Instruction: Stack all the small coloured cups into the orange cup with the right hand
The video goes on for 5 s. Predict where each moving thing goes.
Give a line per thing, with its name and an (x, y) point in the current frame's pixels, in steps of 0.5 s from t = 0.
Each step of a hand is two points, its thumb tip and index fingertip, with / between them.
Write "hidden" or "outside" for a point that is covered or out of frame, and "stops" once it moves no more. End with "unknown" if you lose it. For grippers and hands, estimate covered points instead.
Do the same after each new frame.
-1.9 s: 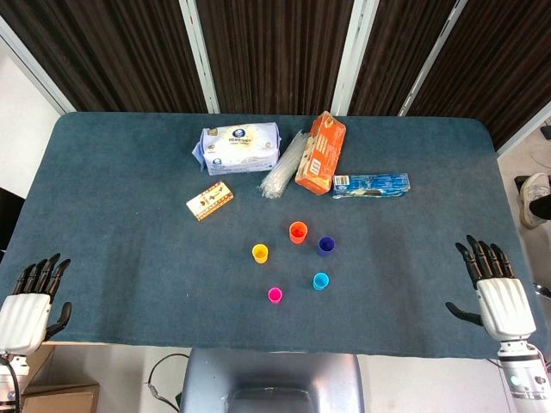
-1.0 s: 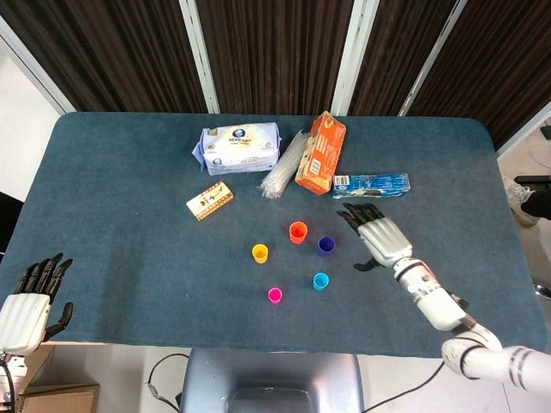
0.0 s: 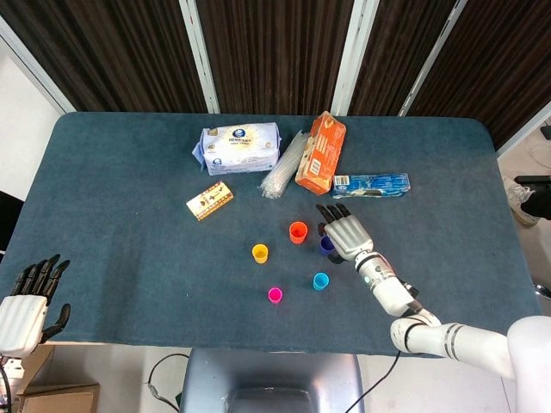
dark blue cup: (327, 245) (323, 240) (305, 225) hidden (298, 231) (298, 231) (298, 231) hidden (298, 231) stops
yellow cup: (260, 253) (260, 253) (260, 253) (260, 253) (260, 253) (259, 251) (263, 246) (287, 222) (299, 229) stops
right robot hand: (328, 256)/(320, 233) (323, 248)/(319, 229) (301, 236)/(297, 215) (288, 250)/(273, 220) (269, 261)/(254, 235) (259, 259)/(251, 243) (263, 254)/(257, 238) (286, 230)/(281, 214) (298, 235)/(292, 219) (298, 274)/(272, 237) (325, 289)/(305, 265)

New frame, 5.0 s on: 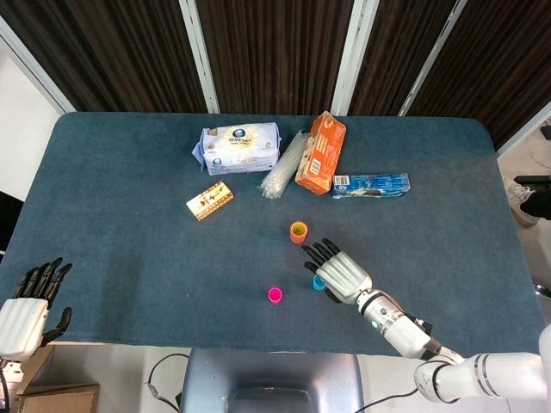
light blue cup: (320, 281) (319, 282) (310, 256) (299, 221) (298, 229) (298, 229) (298, 229) (298, 229) hidden hidden (298, 229)
pink cup: (275, 295) (275, 295) (275, 295) (275, 295) (275, 295) (275, 295) (275, 295) (276, 285) (281, 236) (294, 230) (300, 228)
right robot hand: (325, 289)/(305, 265) (323, 288)/(310, 274) (313, 263)/(305, 247) (300, 228)/(294, 212) (300, 237)/(291, 215) (287, 291)/(258, 260) (283, 304)/(262, 283) (281, 292)/(268, 276) (283, 243)/(278, 227) (297, 237)/(292, 222) (321, 242)/(313, 214)

